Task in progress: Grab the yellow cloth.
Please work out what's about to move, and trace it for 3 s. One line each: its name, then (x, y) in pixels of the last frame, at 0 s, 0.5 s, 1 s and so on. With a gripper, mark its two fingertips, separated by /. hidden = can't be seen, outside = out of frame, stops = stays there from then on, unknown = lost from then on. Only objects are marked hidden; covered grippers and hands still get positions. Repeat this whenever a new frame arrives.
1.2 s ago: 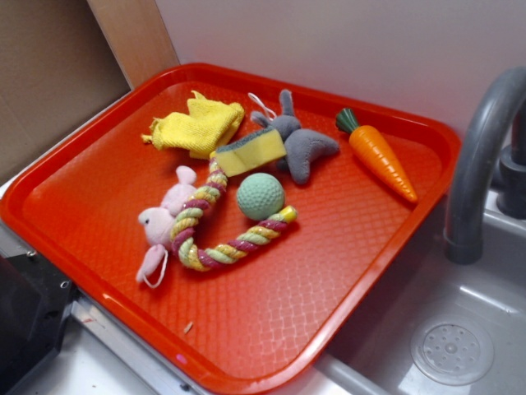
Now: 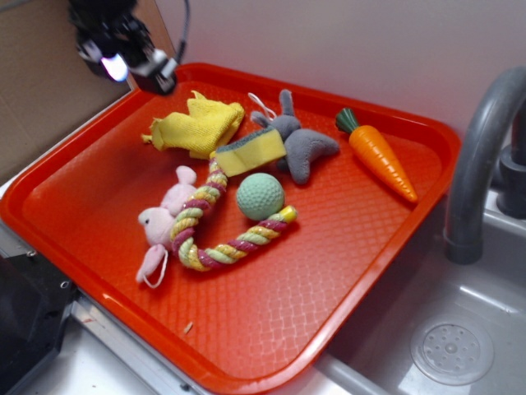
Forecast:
yellow cloth: (197, 127) (199, 133) (200, 139) (200, 140) (202, 105) (204, 28) (196, 0)
robot's right gripper: (113, 77)/(152, 87) (174, 136)/(205, 158) (188, 145)/(213, 168) (191, 153)/(208, 170) (183, 116)/(193, 125) outside outside

